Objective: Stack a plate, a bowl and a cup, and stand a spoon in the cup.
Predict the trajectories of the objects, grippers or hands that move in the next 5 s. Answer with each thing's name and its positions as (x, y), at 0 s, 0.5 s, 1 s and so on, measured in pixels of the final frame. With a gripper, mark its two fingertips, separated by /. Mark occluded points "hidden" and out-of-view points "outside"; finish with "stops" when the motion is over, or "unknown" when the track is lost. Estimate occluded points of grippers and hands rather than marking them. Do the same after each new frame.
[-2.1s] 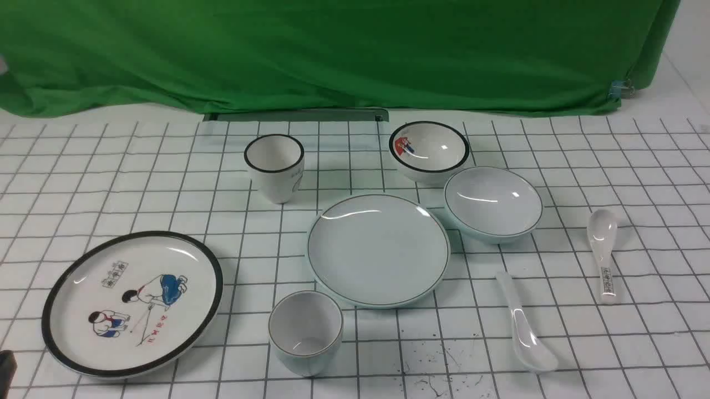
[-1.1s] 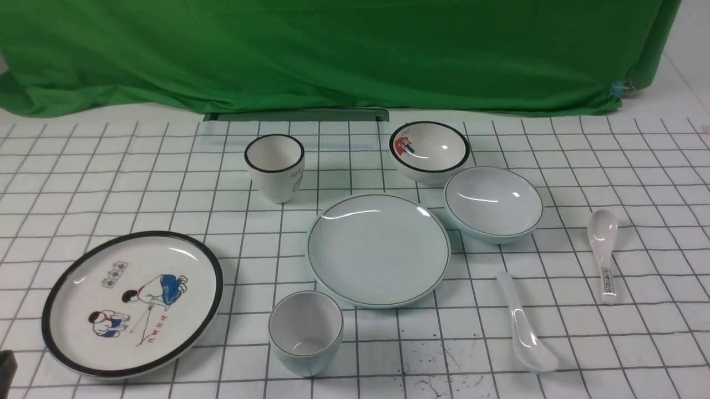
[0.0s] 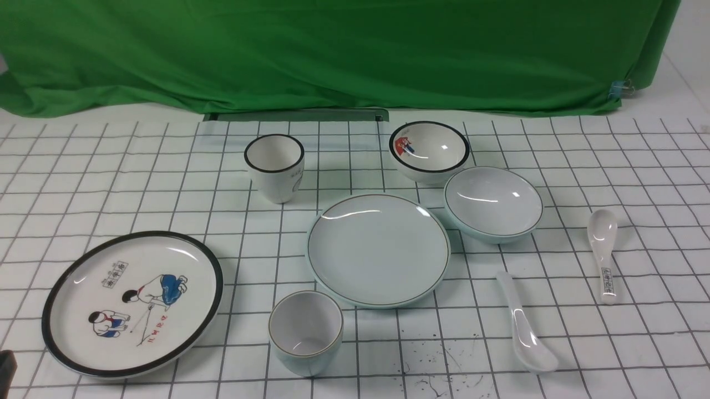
pale blue bowl: (493, 205) (493, 205) (493, 205) (493, 205) (493, 205) (493, 205) (493, 205) (491, 205) (484, 205) (436, 194) (384, 224)
robot's left gripper: (0, 361)/(1, 361) outside outside outside outside (84, 303)/(86, 304) (236, 248)/(238, 249) (265, 211)/(267, 213) (261, 189)/(263, 190) (158, 233)/(160, 234) (168, 230)/(171, 231)
robot's right gripper: outside outside outside outside outside outside (608, 217)/(609, 216) (532, 190)/(565, 180) (527, 195)/(532, 194) (467, 174)/(472, 172) (413, 213)/(418, 212)

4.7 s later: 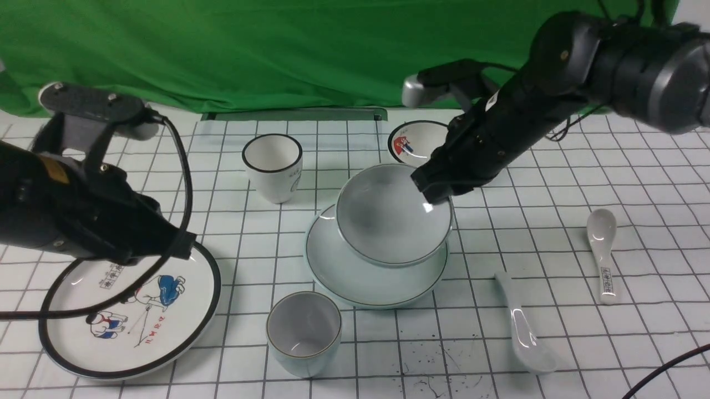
pale blue bowl: (394, 216) (380, 228) (375, 232) stops
pale blue cup: (305, 334) (305, 334) (305, 334) (305, 334) (304, 312) (349, 224) (378, 190) (378, 215) stops
plain pale ceramic spoon: (526, 325) (526, 325) (526, 325) (526, 325) (526, 325) (526, 325) (526, 325) (526, 325) (530, 324) (534, 324) (537, 303)
robot's left gripper: (166, 235)/(168, 236) (169, 229)/(171, 230) (197, 254)/(218, 266) (250, 306)/(293, 325) (279, 308)/(281, 310) (317, 145)/(320, 146) (355, 183)/(357, 183) (354, 189)/(371, 195) (282, 51)/(307, 63) (194, 263)/(194, 263) (178, 302)/(178, 302)
robot's right gripper: (429, 193)/(434, 191) (411, 216)/(416, 214) (437, 170)/(467, 150) (523, 125)/(557, 95) (524, 143)/(557, 113) (577, 80)/(620, 44) (594, 136)/(635, 101) (574, 201)/(611, 169) (533, 252)/(569, 227) (485, 295)/(520, 277) (494, 268)/(507, 262)

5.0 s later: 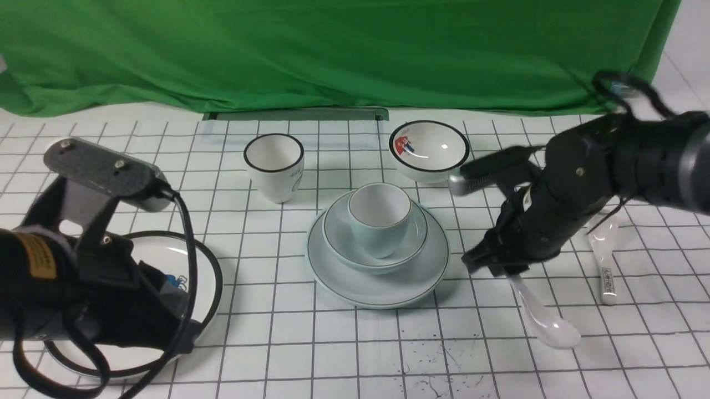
plain pale ceramic spoon: (537, 303) (460, 158) (397, 141) (383, 164) (374, 183) stops
robot's left gripper: (178, 302)/(178, 302) (180, 268)/(180, 268) (172, 240)/(172, 240) (172, 240)/(172, 240) (165, 255)/(165, 255) outside outside stops
robot's right gripper: (494, 268)/(507, 262) (430, 87)/(445, 79) (365, 84)/(382, 77) (359, 121)/(375, 115) (346, 122)/(373, 109) (340, 142)/(341, 141) (526, 179)/(527, 177) (682, 175)/(687, 167) (690, 168)/(692, 167) outside outside

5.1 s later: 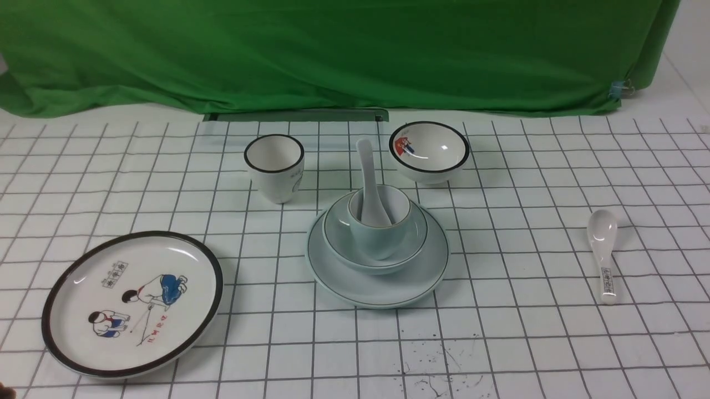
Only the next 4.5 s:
robot's left gripper: outside outside outside outside outside (1, 360)/(1, 360) stops

